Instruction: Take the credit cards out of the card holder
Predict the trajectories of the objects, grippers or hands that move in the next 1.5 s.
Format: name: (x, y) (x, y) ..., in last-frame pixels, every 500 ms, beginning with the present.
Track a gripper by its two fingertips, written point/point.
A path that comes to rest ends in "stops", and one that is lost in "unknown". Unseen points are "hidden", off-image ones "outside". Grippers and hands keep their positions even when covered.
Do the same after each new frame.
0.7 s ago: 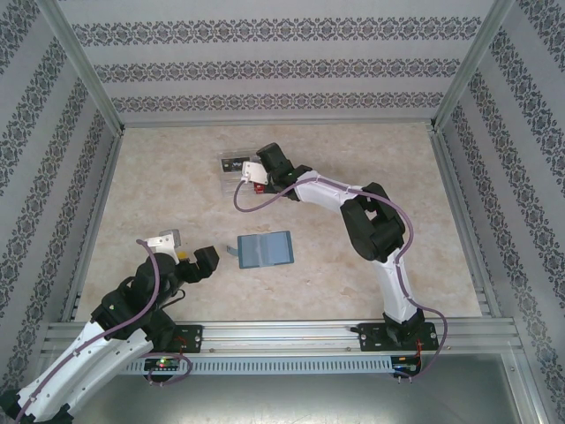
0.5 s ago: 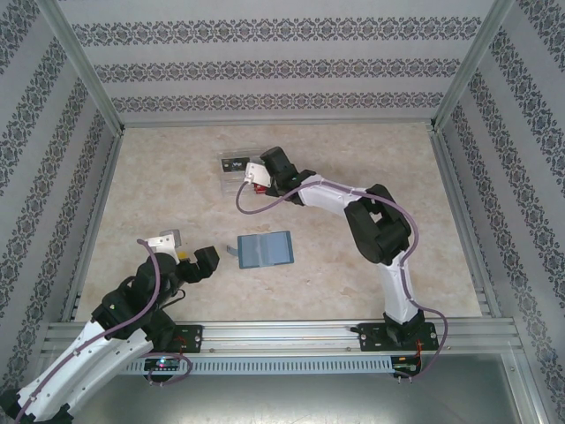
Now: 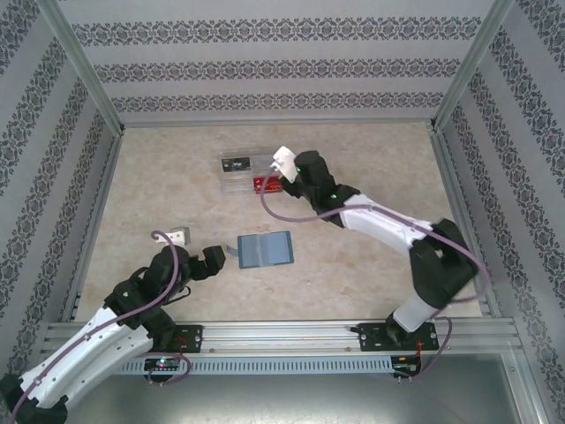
robot's left gripper: (191, 255)/(220, 250) (191, 229)/(224, 222) (154, 200)/(187, 193) (156, 207)/(187, 203)
robot's right gripper: (285, 173)/(296, 161) (329, 196)/(362, 187) (366, 197)/(399, 197) (368, 194)/(400, 195)

